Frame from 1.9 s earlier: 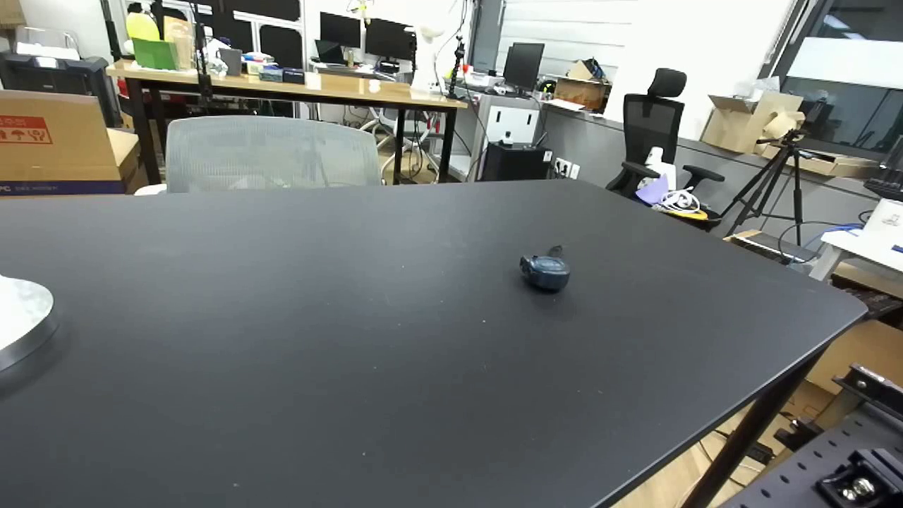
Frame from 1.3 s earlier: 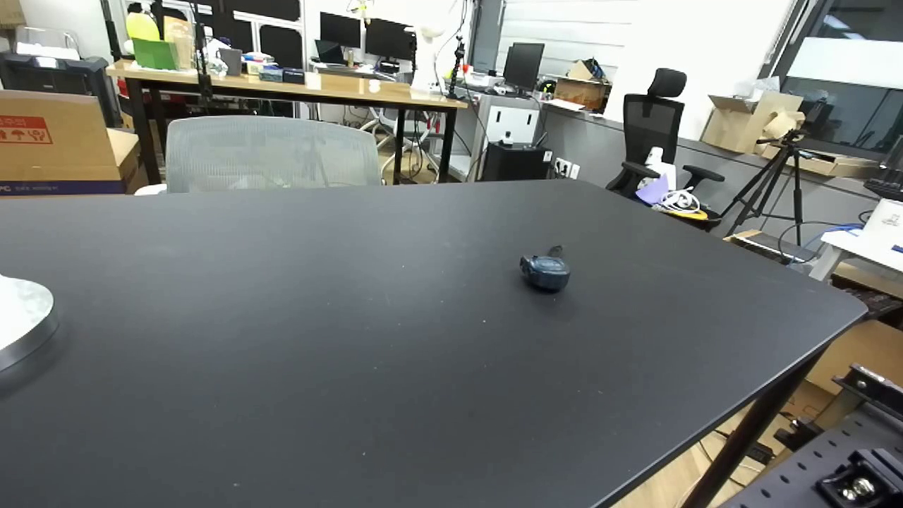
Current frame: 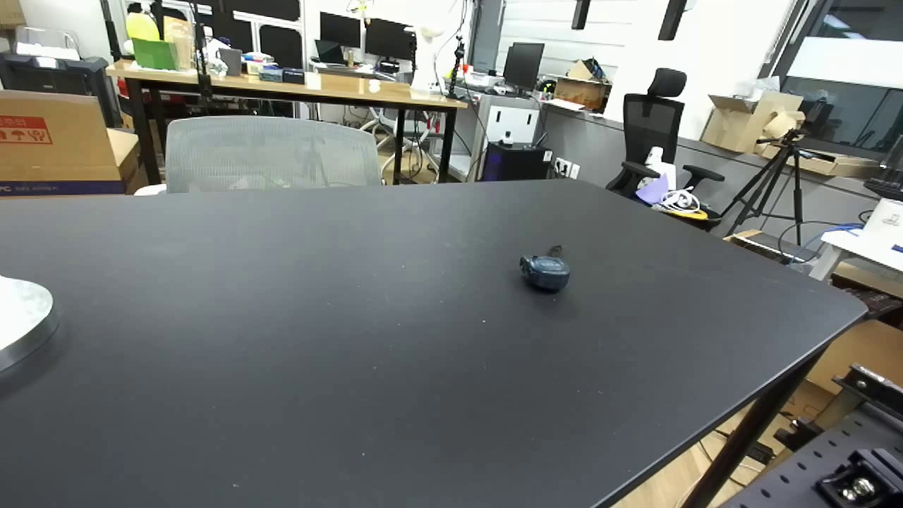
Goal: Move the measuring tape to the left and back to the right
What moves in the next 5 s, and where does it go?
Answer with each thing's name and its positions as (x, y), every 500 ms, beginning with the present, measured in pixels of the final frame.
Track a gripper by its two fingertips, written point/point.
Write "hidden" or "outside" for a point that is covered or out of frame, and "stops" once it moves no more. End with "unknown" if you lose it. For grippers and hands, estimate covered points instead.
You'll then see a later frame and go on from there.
dark blue measuring tape: (546, 272) (546, 272) (546, 272) (546, 272) (546, 272) (546, 272) (546, 272) (547, 272) (543, 270) (516, 263) (485, 266)
gripper: (661, 37)/(581, 27) (640, 76)/(569, 69) (613, 131)/(554, 130) (576, 178)/(520, 178) (574, 214)/(519, 217) (574, 233)/(519, 235) (573, 256)/(519, 258) (571, 270)/(526, 271) (566, 271)/(528, 272) (532, 258)/(495, 262) (497, 265)/(459, 273)

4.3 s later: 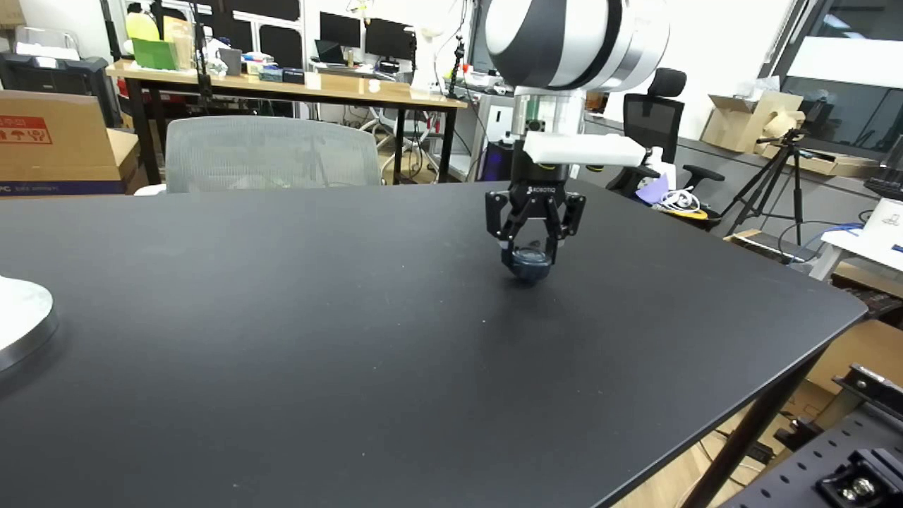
dark blue measuring tape: (529, 262) (489, 264) (482, 271) (477, 278) (477, 278) (477, 278) (477, 278) (476, 276) (475, 273) (474, 270) (469, 262)
gripper: (546, 262)/(509, 264) (505, 260)/(467, 267) (498, 266)/(454, 278) (506, 252)/(456, 271) (489, 236)/(435, 252) (502, 253)/(442, 256) (517, 259)/(458, 261) (525, 273)/(466, 276) (512, 273)/(461, 278) (503, 271)/(467, 274) (490, 240)/(488, 241)

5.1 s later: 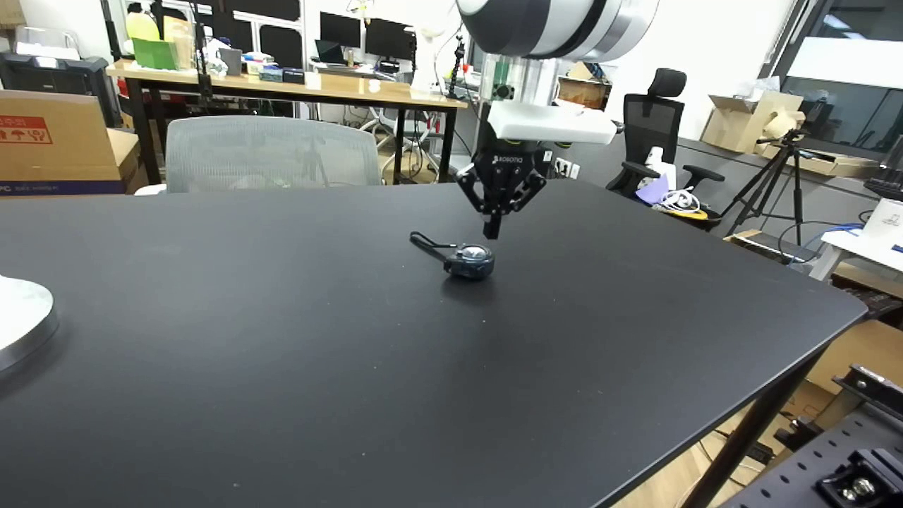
gripper: (490, 235)/(490, 235) (509, 226)/(495, 227) (535, 228)/(502, 249) (536, 218)/(502, 252) (513, 208)/(502, 244) (491, 219)/(491, 252) (491, 219)/(491, 252) (475, 225)/(469, 260) (482, 237)/(469, 273) (495, 253)/(484, 284) (486, 272)/(482, 283)

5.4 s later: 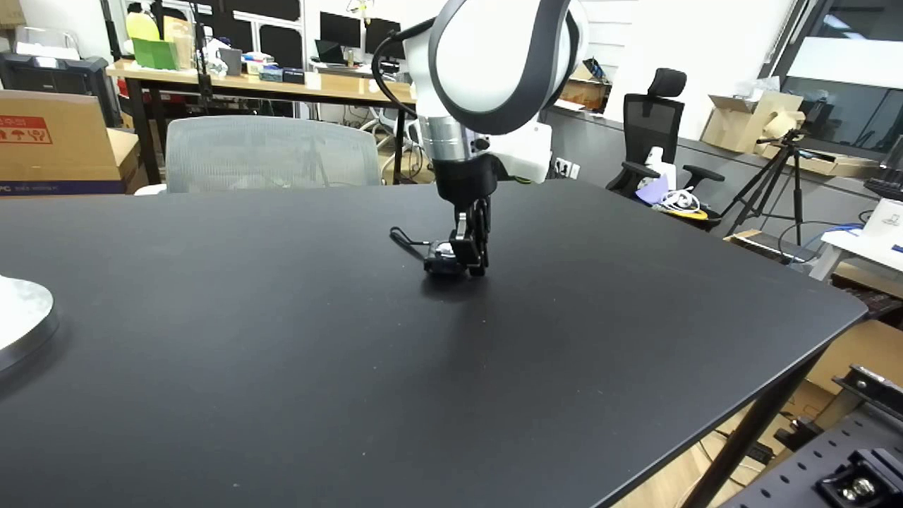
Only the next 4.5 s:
dark blue measuring tape: (447, 260) (442, 258) (442, 258) (442, 258) (447, 235) (483, 208) (542, 223) (574, 257) (584, 291) (579, 296)
gripper: (479, 266)/(476, 275) (466, 238)/(460, 264) (458, 233)/(451, 267) (445, 248)/(438, 275) (446, 239)/(436, 262) (485, 195)/(464, 217) (555, 216)/(527, 237) (596, 254)/(567, 274) (593, 286)/(563, 301) (596, 276)/(556, 298)

